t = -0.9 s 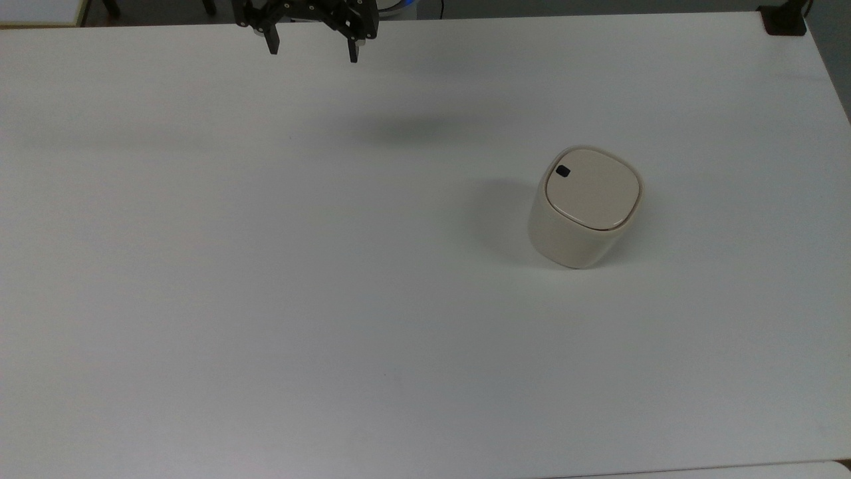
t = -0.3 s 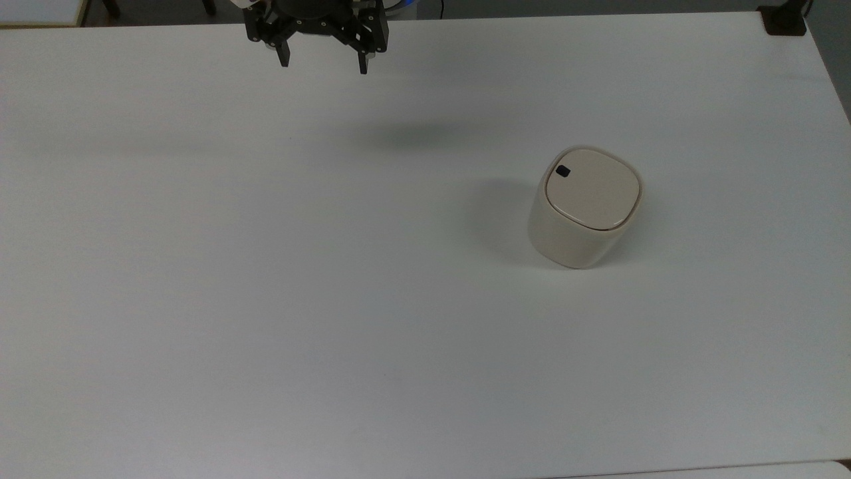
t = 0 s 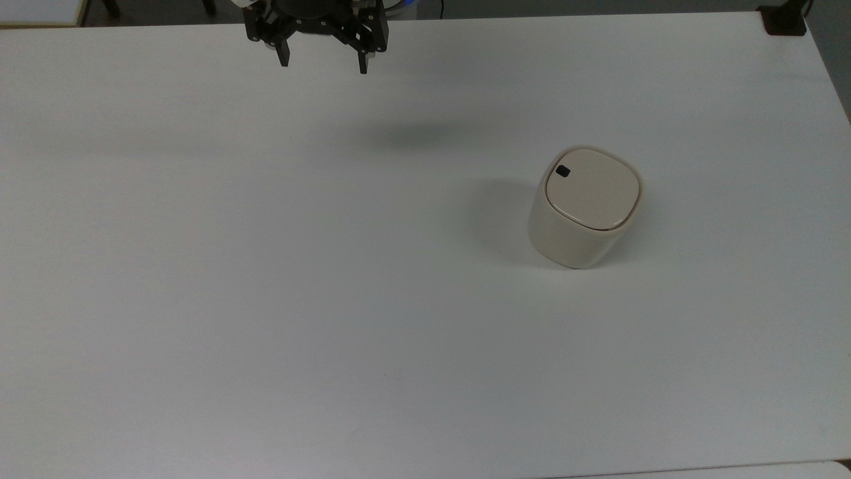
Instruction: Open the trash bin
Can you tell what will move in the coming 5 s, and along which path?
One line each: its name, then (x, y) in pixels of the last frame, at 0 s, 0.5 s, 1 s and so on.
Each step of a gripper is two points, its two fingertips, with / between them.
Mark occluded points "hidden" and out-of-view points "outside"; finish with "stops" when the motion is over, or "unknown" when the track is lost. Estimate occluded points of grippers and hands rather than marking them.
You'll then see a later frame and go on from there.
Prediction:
gripper: (290, 58)/(361, 65) (290, 58)/(361, 65) (290, 58)/(361, 65) (291, 59)/(360, 66) (306, 66)/(348, 70) (328, 72)/(341, 73) (376, 100)/(386, 96) (462, 108)/(466, 104) (549, 137)/(550, 136) (586, 165)/(586, 164) (585, 171)/(585, 171)

